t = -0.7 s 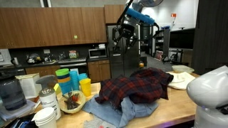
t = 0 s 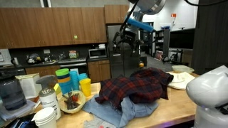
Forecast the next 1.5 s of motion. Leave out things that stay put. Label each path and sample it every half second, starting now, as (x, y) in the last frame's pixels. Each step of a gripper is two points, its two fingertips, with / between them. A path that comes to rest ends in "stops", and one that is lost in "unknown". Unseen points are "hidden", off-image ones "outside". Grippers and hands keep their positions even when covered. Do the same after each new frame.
gripper: (129, 56)/(115, 52) (138, 65)/(125, 60) (141, 69)/(130, 64) (141, 68)/(130, 62)

